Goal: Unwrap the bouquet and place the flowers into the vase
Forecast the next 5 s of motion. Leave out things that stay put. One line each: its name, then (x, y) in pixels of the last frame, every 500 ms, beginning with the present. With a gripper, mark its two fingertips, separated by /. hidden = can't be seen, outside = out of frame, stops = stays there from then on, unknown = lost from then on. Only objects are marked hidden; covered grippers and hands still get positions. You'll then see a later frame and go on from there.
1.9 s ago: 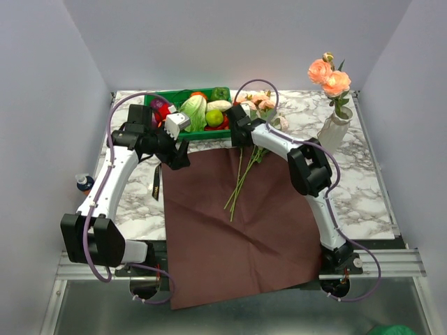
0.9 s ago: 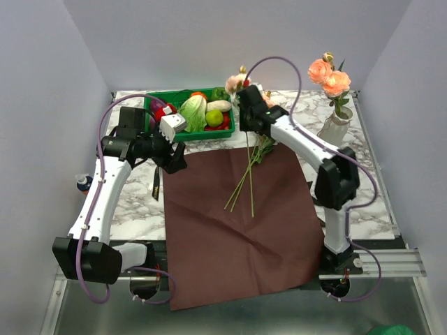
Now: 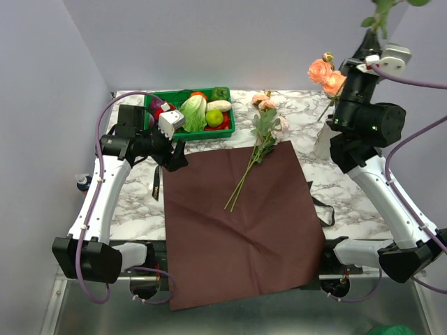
long-stemmed peach rose spray: (376, 25) (398, 28) (417, 32) (412, 39) (407, 46) (403, 50) stops
pale pink rose stem: (264, 148) (264, 148) (264, 148) (264, 148) (264, 148) (264, 148) (264, 148) (264, 148) (264, 148) (263, 144) (265, 138)
robot's right gripper: (373, 28)/(373, 28) (416, 34)/(416, 34) (417, 35)/(417, 35) (395, 41)/(404, 45) (365, 59)/(388, 69) (287, 111)/(305, 112) (250, 152)/(262, 152) (247, 160)/(257, 162) (254, 161)/(262, 163) (252, 159)/(259, 161) (259, 160)/(259, 160)

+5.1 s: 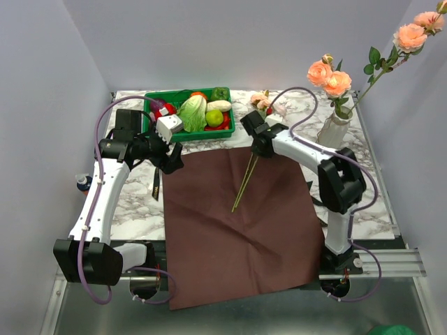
pale pink rose stem: (265, 136) (310, 95) (376, 57) (416, 36) (409, 36) (403, 38) (385, 56) (368, 74) (360, 81) stops
robot's left gripper: (170, 151)/(183, 164) (169, 151)/(183, 165) (169, 149)/(183, 162) (170, 148)/(184, 162) (172, 145)/(186, 158) (172, 144)/(185, 157) stops
robot's right gripper: (260, 153)/(261, 153) (268, 112)/(269, 112) (360, 38)/(361, 38) (405, 43)/(406, 44) (391, 50)/(392, 51) (383, 61)/(384, 61) (359, 72)/(380, 81) (283, 105)/(303, 107) (242, 150)/(258, 152) (241, 152)/(253, 153) (249, 152)/(255, 154)

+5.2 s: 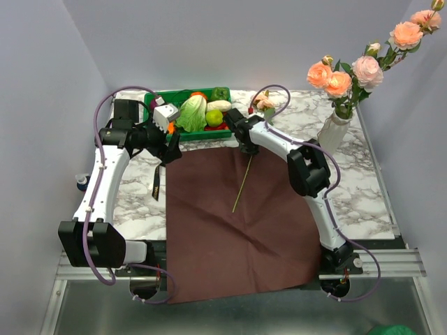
peach rose stem with bud: (258, 131) (261, 134) (247, 99) (312, 65) (398, 34) (395, 36) (395, 29) (405, 33) (385, 44) (364, 55) (360, 67)
robot's left gripper: (167, 142)/(181, 154) (162, 141)/(177, 154) (160, 143)/(176, 156) (159, 142)/(175, 156) (160, 141)/(175, 155) (162, 137)/(177, 150) (163, 134)/(177, 146) (163, 133)/(178, 145) (163, 133)/(178, 146) (163, 134)/(177, 147) (160, 131)/(177, 146)
robot's right gripper: (250, 153)/(254, 154) (254, 162)/(254, 162) (251, 140)/(251, 140) (289, 55)/(289, 55) (393, 37)/(393, 37) (390, 45)/(390, 45) (385, 45)/(385, 45) (386, 60)/(386, 60) (385, 65)/(385, 65) (351, 79)/(377, 89) (317, 111)/(344, 118)

